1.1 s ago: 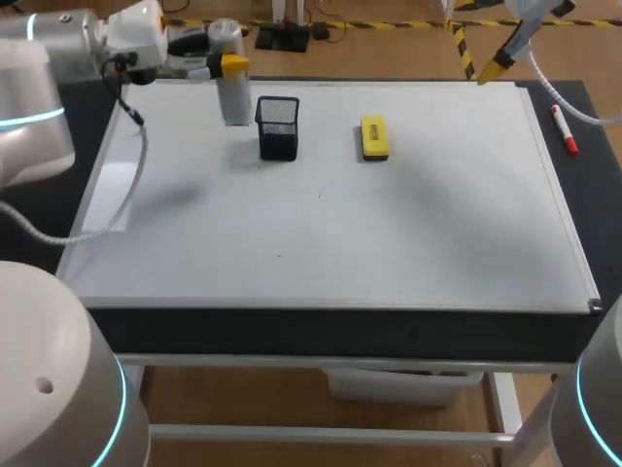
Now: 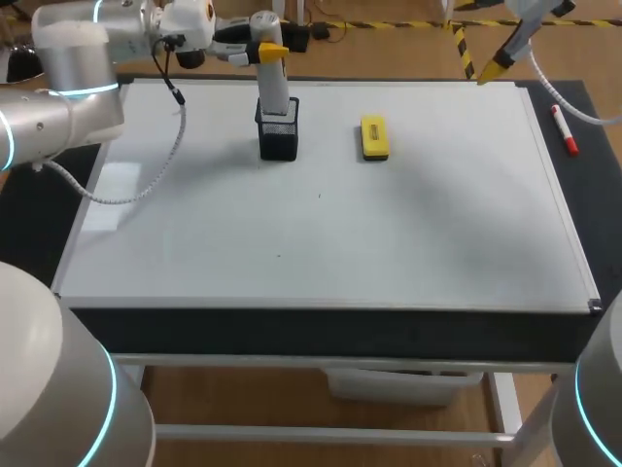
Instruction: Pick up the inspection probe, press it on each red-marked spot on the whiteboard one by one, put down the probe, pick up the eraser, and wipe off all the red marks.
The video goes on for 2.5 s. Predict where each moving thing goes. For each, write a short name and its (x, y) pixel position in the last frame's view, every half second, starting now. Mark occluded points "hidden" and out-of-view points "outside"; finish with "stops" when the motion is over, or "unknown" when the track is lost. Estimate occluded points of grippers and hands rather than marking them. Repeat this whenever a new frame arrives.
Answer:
gray cylindrical inspection probe: (270, 64) (273, 75) (275, 89) (277, 96) (277, 100) (279, 104)
robot's left gripper: (282, 35) (284, 47) (285, 62) (290, 72) (289, 77) (290, 79)

